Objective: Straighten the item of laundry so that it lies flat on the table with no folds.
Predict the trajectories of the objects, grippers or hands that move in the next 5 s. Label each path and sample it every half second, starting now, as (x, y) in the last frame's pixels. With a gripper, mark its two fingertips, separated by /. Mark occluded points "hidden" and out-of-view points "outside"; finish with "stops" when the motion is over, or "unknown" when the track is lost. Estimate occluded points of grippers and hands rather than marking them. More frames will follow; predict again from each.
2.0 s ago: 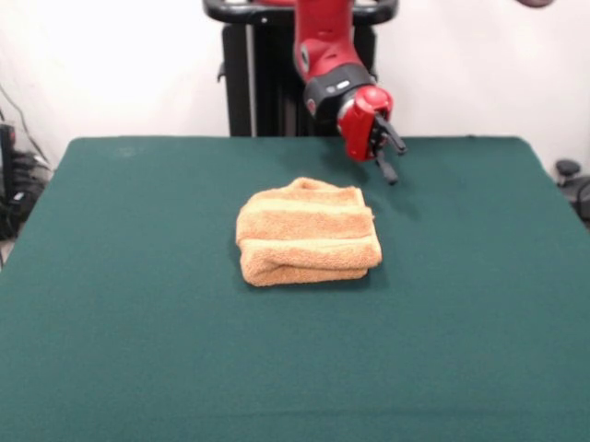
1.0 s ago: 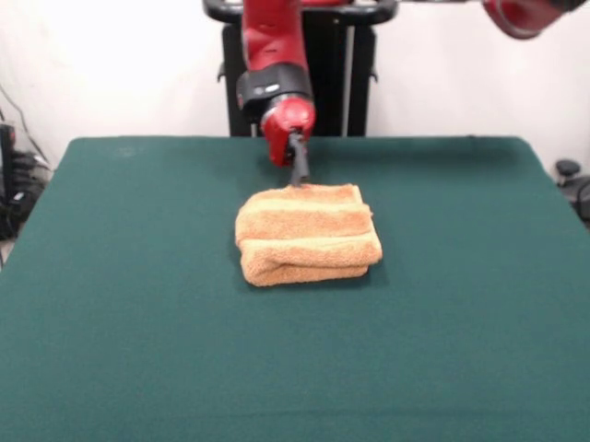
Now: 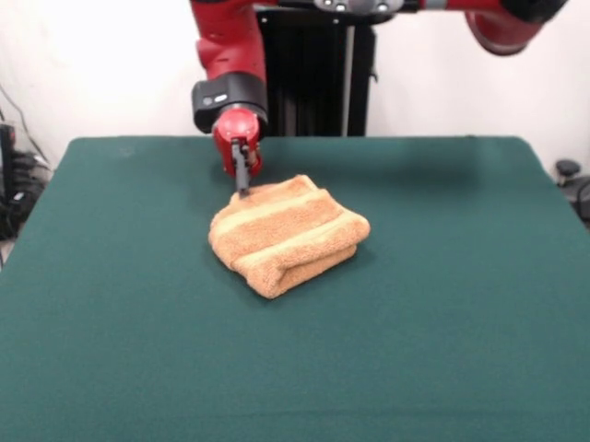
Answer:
orange towel: (287, 234) (287, 234) (289, 235) (294, 235) (295, 235) (301, 233) (303, 231) (305, 230) (309, 225) stops
gripper: (250, 211)/(247, 195) (251, 213)/(248, 199) (261, 214)/(259, 200) (285, 214)/(286, 200) (285, 214)/(286, 200) (299, 211)/(301, 198) (308, 209)/(312, 196) (308, 209)/(313, 196) (322, 203)/(328, 190) (327, 202)/(333, 190) (327, 202)/(333, 190)

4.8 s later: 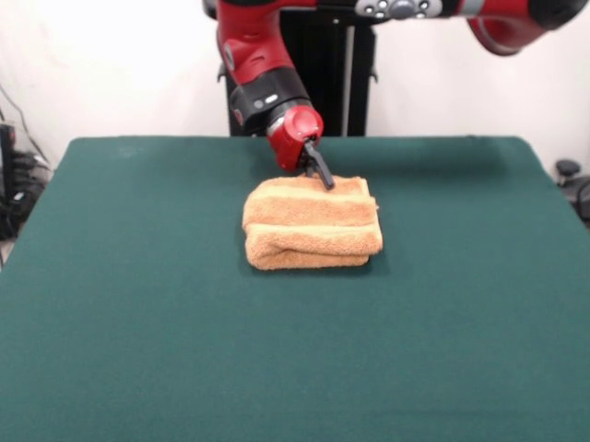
orange towel: (311, 223) (311, 223) (311, 223) (309, 226) (297, 235) stops
gripper: (327, 202)/(333, 190) (328, 202)/(333, 190) (328, 203)/(334, 191) (325, 205)/(330, 192) (281, 217)/(281, 204) (284, 219)/(284, 206) (287, 218)/(289, 206) (289, 218)/(293, 205) stops

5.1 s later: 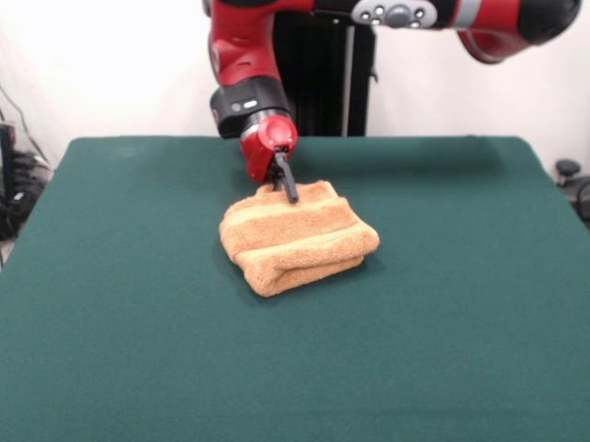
orange towel: (297, 237) (297, 237) (296, 237) (296, 238) (295, 238) (295, 239) (295, 239) (296, 238) (298, 237) (286, 237) (276, 239)
gripper: (290, 218)/(297, 204) (290, 217)/(296, 203) (289, 218)/(295, 203) (289, 218)/(295, 203) (289, 219)/(294, 203) (288, 219)/(294, 203) (288, 219)/(294, 203) (291, 214)/(292, 212) (293, 214)/(293, 214) (280, 218)/(280, 218) (264, 223)/(264, 223)

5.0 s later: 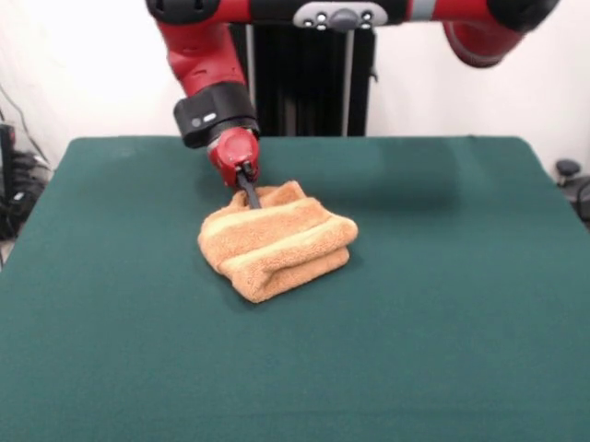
orange towel: (275, 239) (254, 238) (202, 227) (149, 211) (123, 204) (118, 191) (117, 170) (105, 136) (121, 95) (192, 66) (184, 72)
gripper: (264, 223)/(264, 223) (245, 222)/(245, 222) (197, 200)/(197, 200) (145, 171)/(145, 171) (120, 162)/(120, 162) (116, 147)/(116, 147) (112, 117)/(112, 117) (107, 79)/(107, 79) (110, 38)/(110, 38) outside outside

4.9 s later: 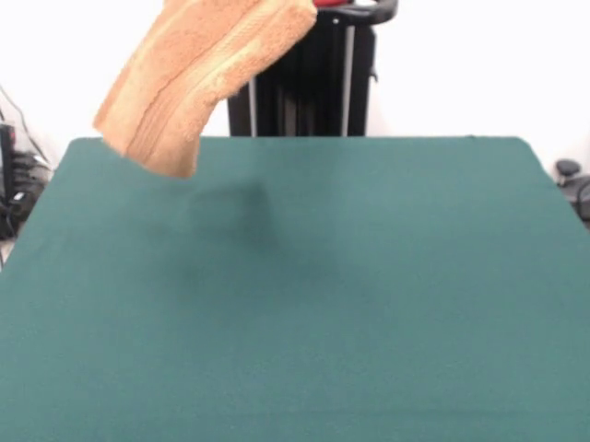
orange towel: (195, 62) (144, 114) (115, 148) (119, 143) (231, 84) (205, 116) (191, 132) (192, 141) (195, 150) (199, 160) (206, 171)
gripper: outside (144, 57)/(144, 57) (123, 99)/(123, 99) (136, 89)/(136, 89) outside (199, 16)/(199, 16) (185, 46)/(185, 46) (192, 60)/(192, 60) (192, 74)/(192, 74) (195, 92)/(195, 92) (200, 118)/(200, 118)

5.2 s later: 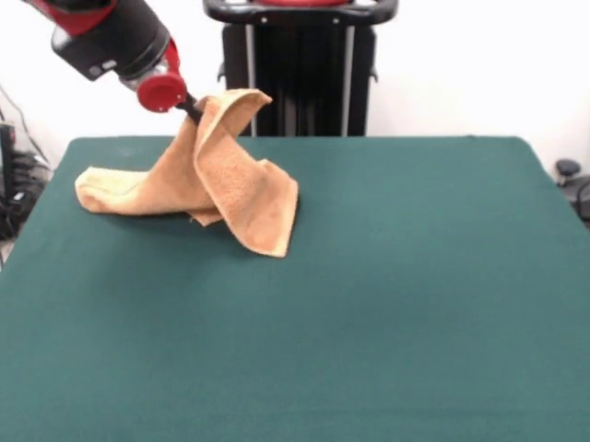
orange towel: (208, 175) (211, 180) (212, 192) (211, 197) (204, 200) (207, 205) (209, 209) (215, 215) (220, 229) (216, 242) (211, 255)
gripper: (208, 120)/(208, 120) (216, 126)/(216, 126) (216, 149)/(216, 149) (221, 162)/(221, 162) (211, 180)/(211, 180) (194, 197)/(194, 197) (188, 204)/(188, 204) (184, 220)/(184, 220) (171, 245)/(171, 245) (164, 258)/(164, 258) (154, 279)/(154, 279)

